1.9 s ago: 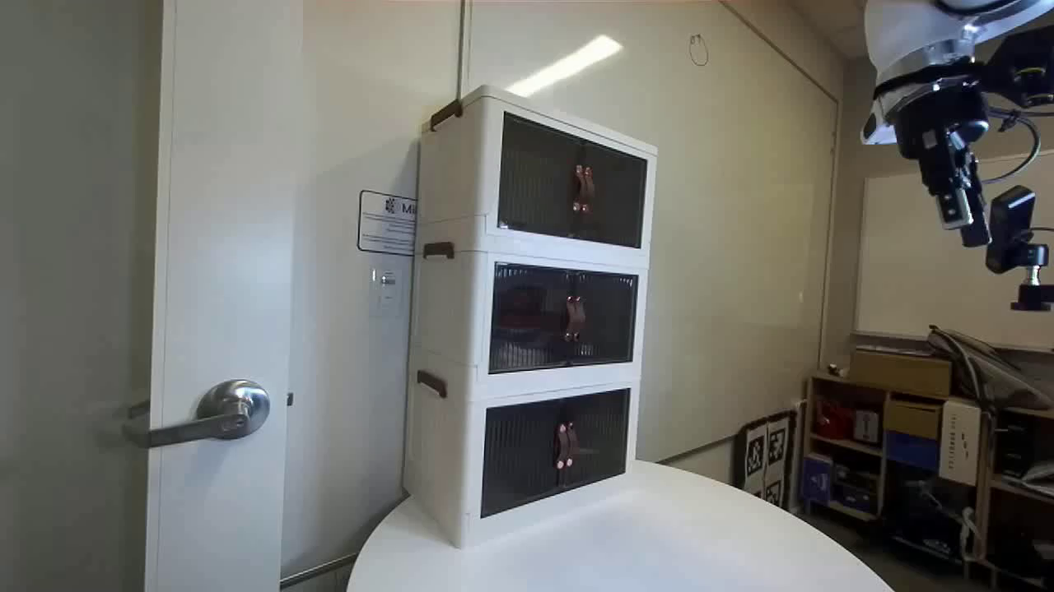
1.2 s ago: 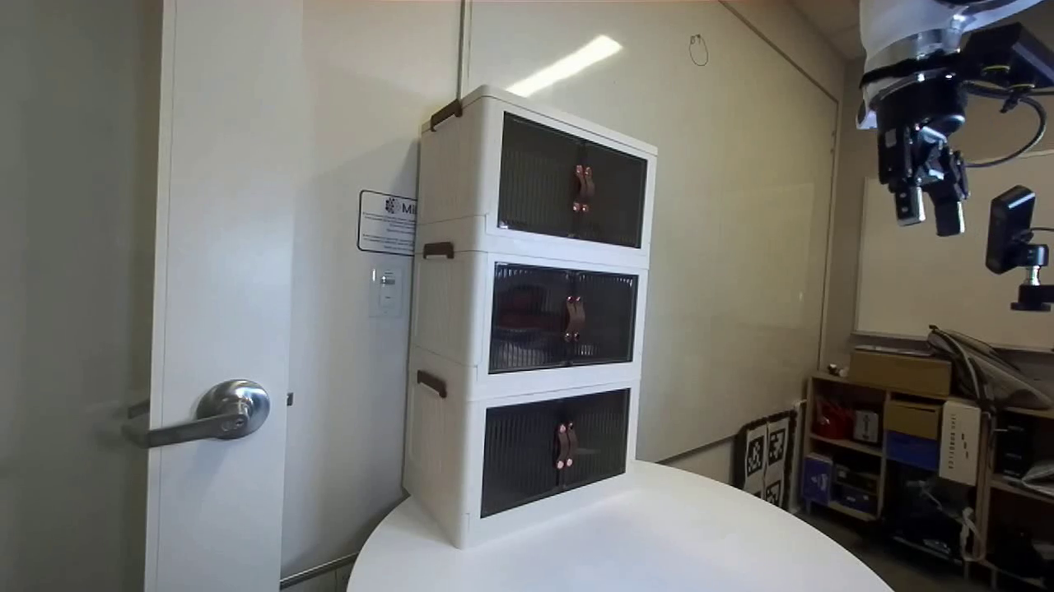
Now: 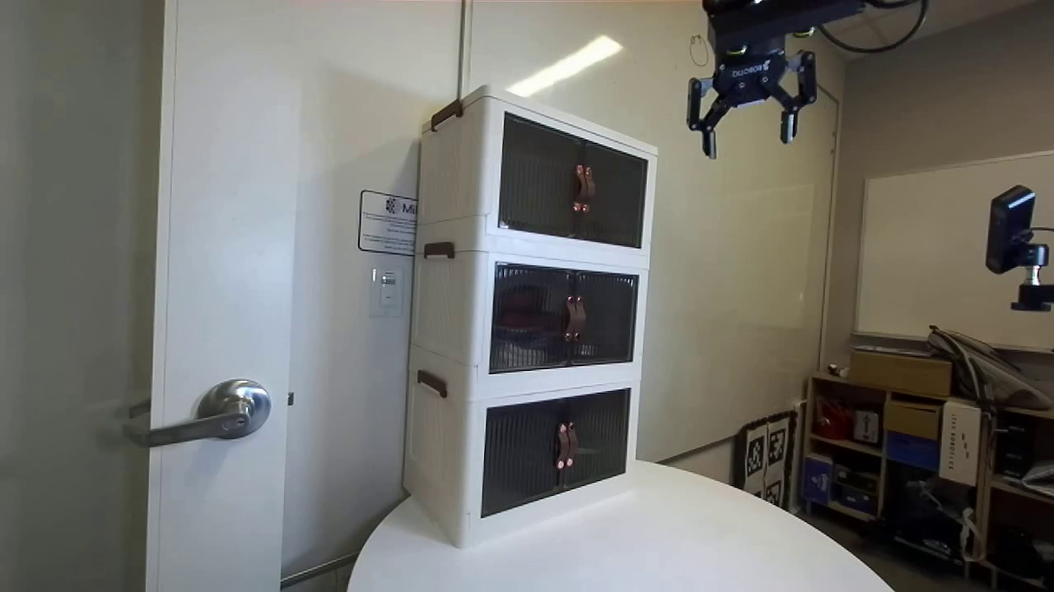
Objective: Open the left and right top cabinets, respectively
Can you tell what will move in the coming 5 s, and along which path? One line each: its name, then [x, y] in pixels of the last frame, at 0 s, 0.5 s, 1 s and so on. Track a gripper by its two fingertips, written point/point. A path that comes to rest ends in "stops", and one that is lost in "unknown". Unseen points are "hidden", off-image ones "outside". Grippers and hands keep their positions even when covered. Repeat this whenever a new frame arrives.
gripper: [781, 142]/[712, 156] [750, 148]/[691, 164] [755, 79]/[704, 99] [752, 49]/[705, 69] [752, 50]/[705, 70] [721, 92]/[673, 113] [688, 112]/[639, 131] [657, 126]/[610, 138] [654, 149]/[609, 157] [644, 166]/[601, 171] [622, 178]/[579, 181]

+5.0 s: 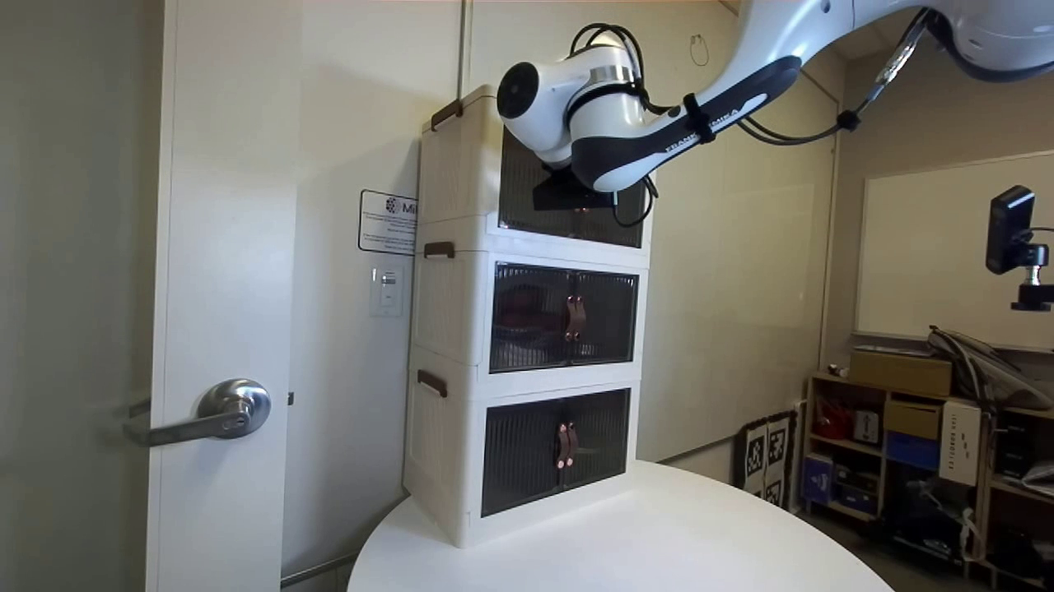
gripper: [622, 178]/[579, 181] [615, 179]/[574, 182] [607, 184]/[577, 186] [587, 185]/[582, 185] [581, 185]/[580, 185] [577, 184]/[577, 184] [573, 183]/[572, 183] [577, 181]/[576, 181] [582, 178]/[581, 178] [584, 174]/[583, 174] [580, 168]/[579, 168]

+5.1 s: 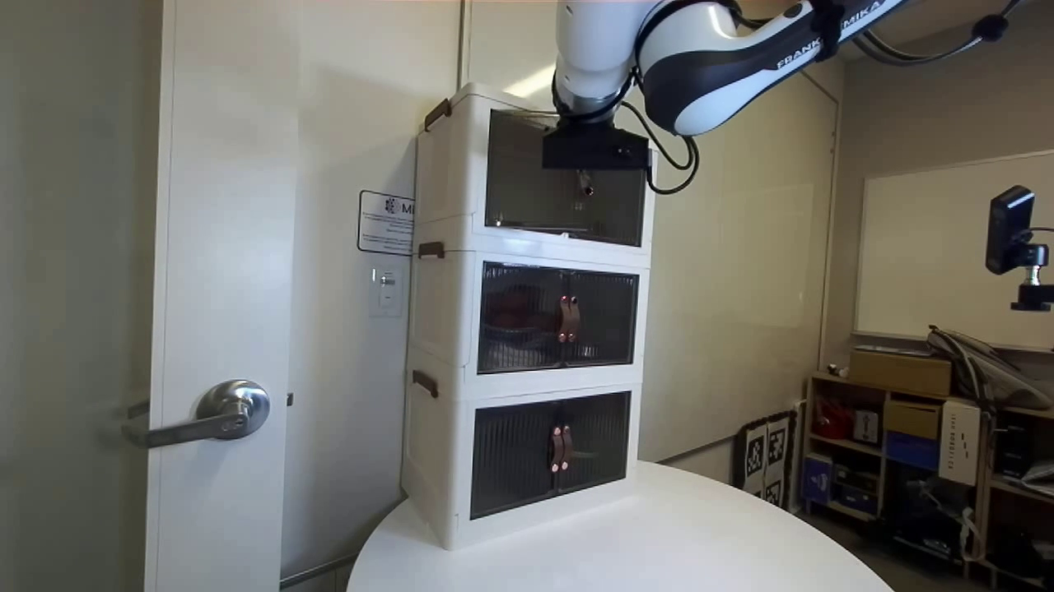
dark translucent cabinet door with brown handle: [543, 169] [539, 168] [536, 166] [533, 163] [528, 160] stops
gripper: [578, 166]/[577, 166] [574, 161]/[572, 161] [569, 157]/[568, 157] [562, 152]/[561, 152] [547, 146]/[546, 146] [539, 143]/[537, 143] [544, 143]/[517, 136] [553, 133]/[498, 119] [544, 134]/[489, 119] [534, 137]/[479, 123] [527, 168]/[471, 157]

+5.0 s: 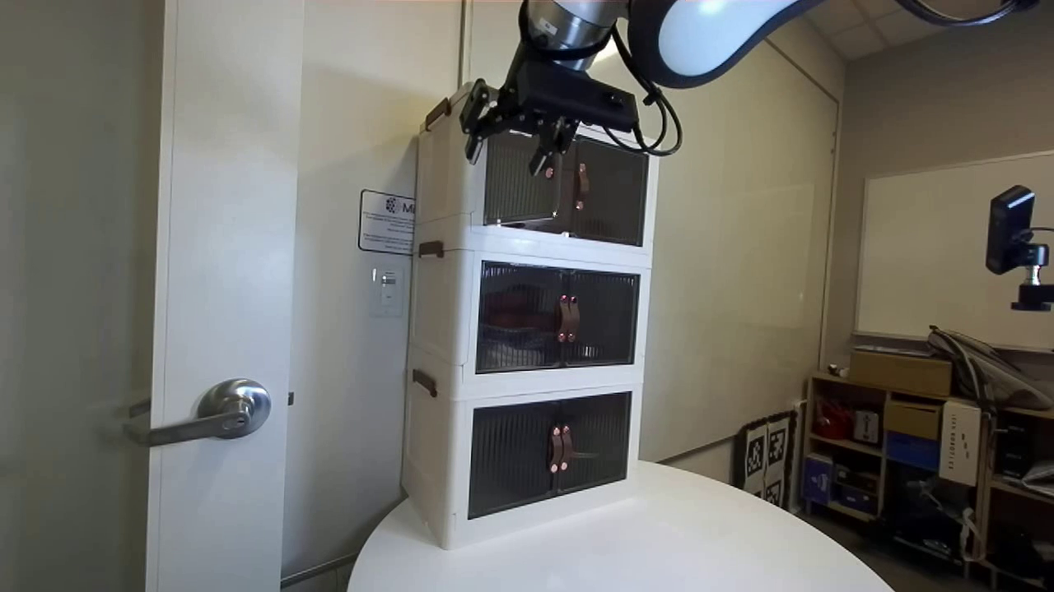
gripper: [527, 168]/[471, 157] [538, 179]/[483, 172] [595, 149]/[553, 148] [625, 130]/[581, 129] [646, 139]/[602, 139] [640, 162]/[602, 150] [608, 182]/[577, 155] [587, 191]/[561, 163] [589, 182]/[569, 160] [573, 179]/[560, 152] [571, 180]/[572, 155]

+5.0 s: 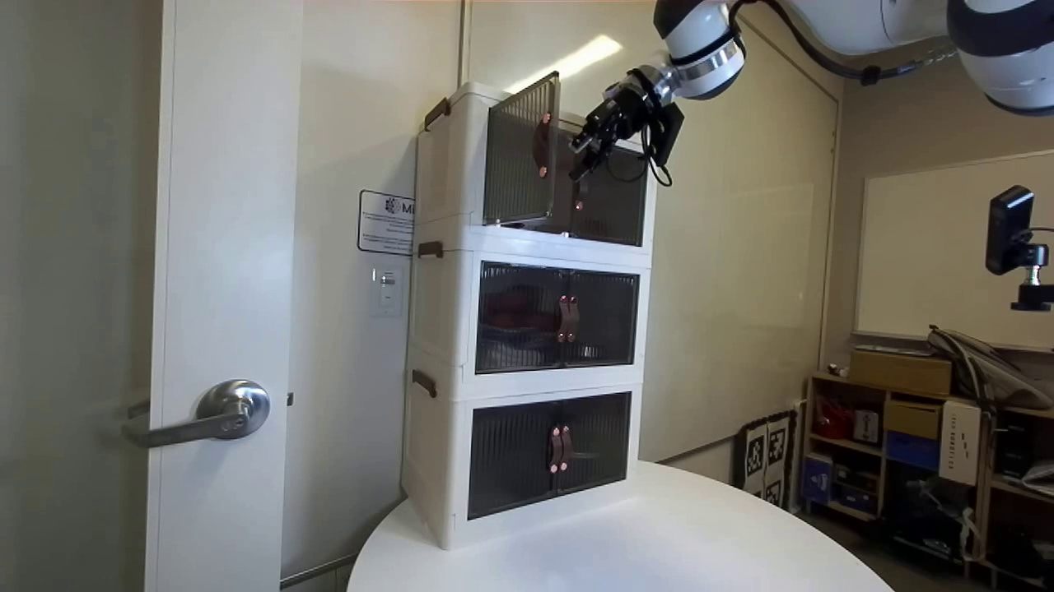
gripper: [571, 180]/[572, 155] [572, 147]/[578, 134] [583, 122]/[588, 105] [595, 156]/[598, 137] [589, 174]/[588, 156] [593, 185]/[589, 168] [599, 192]/[595, 176] [593, 200]/[589, 186] [582, 209]/[578, 201] stops

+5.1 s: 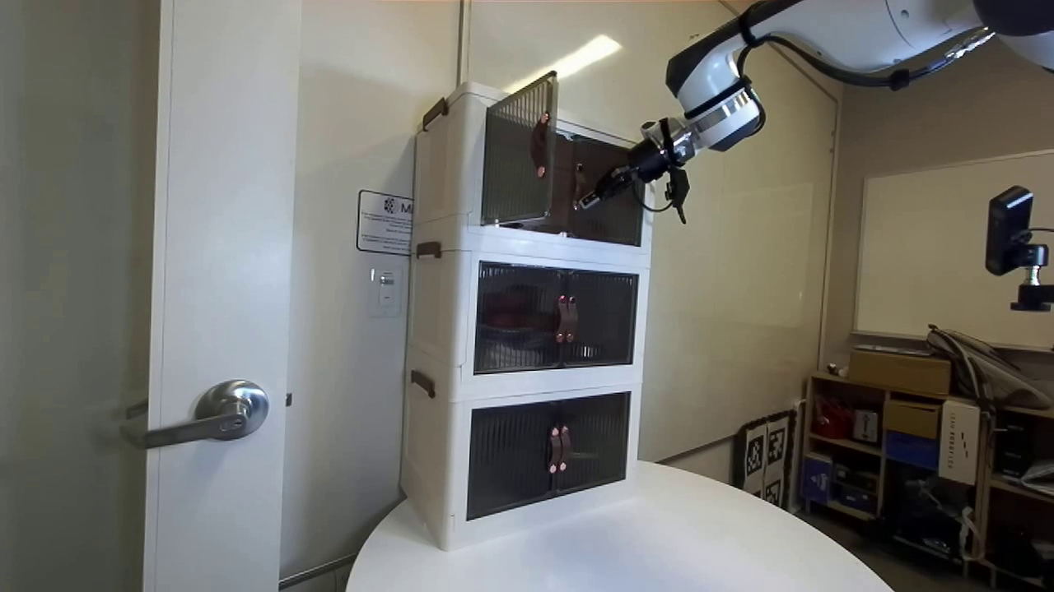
dark translucent cabinet door with brown handle: [519, 153] [507, 152] [483, 146] [451, 137] [437, 132] stops
gripper: [582, 208]/[581, 208] [573, 204]/[573, 204] [568, 198]/[568, 198] [570, 195]/[570, 195] [572, 195]/[572, 195] [579, 194]/[579, 194] [608, 197]/[608, 197] [661, 193]/[660, 193] [670, 161]/[656, 154] [598, 138]/[571, 117] [580, 185]/[552, 181]

